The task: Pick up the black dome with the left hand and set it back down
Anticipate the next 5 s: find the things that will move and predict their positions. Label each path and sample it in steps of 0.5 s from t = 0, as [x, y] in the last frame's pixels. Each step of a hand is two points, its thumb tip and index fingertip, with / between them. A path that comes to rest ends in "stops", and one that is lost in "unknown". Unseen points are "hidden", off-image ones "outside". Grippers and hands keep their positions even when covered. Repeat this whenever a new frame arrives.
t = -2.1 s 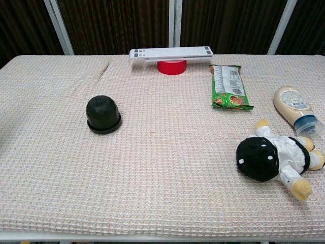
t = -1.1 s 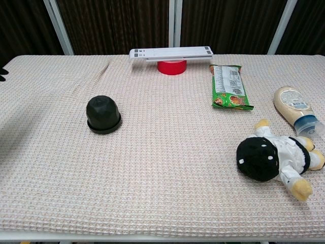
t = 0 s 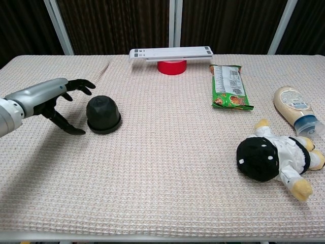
black dome cup: [103, 113] [103, 113] [104, 113] [103, 108] [102, 95] [96, 38] [99, 10] [114, 34] [109, 57] [117, 72] [117, 75]
black round tray: [104, 122] [104, 122] [105, 122] [104, 117] [104, 104] [98, 48] [102, 20] [116, 45] [110, 68] [119, 83] [119, 85]
left robot hand: [85, 133]/[95, 87] [99, 137]/[111, 93] [104, 138]/[116, 96] [106, 132]/[115, 94] [106, 119]/[113, 83] [100, 63]/[107, 30] [103, 35]/[110, 4] [116, 62]/[125, 20] [110, 84]/[119, 44] [116, 101]/[130, 54] [115, 103]/[133, 58]

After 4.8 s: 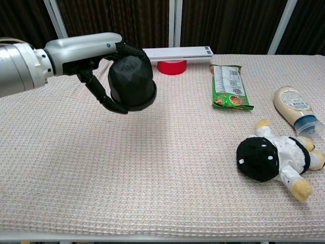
black dome cup: [131, 81] [95, 64] [106, 76] [113, 99] [100, 71] [95, 67] [134, 86] [95, 79] [110, 90] [119, 100] [121, 108]
black round tray: [134, 93] [97, 74] [107, 86] [115, 109] [101, 80] [96, 77] [137, 96] [97, 88] [111, 99] [121, 109] [122, 117]
left robot hand: [127, 112]/[149, 62] [95, 89]/[108, 51] [103, 102]/[119, 61] [110, 125]/[126, 82] [100, 95]/[109, 56] [96, 92]/[103, 52] [134, 115]/[146, 65] [96, 102]/[104, 63] [111, 113]/[118, 75] [121, 123]/[129, 87] [122, 129]/[133, 92]

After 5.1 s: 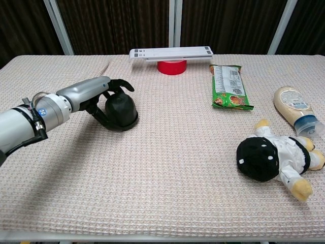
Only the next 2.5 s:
black dome cup: [121, 110] [121, 110] [123, 100] [103, 83] [92, 92] [92, 92]
left robot hand: [122, 130]/[134, 90] [120, 123]/[133, 84] [122, 112]/[134, 75] [106, 94]/[112, 60] [89, 100]/[97, 61] [43, 104]/[57, 58]

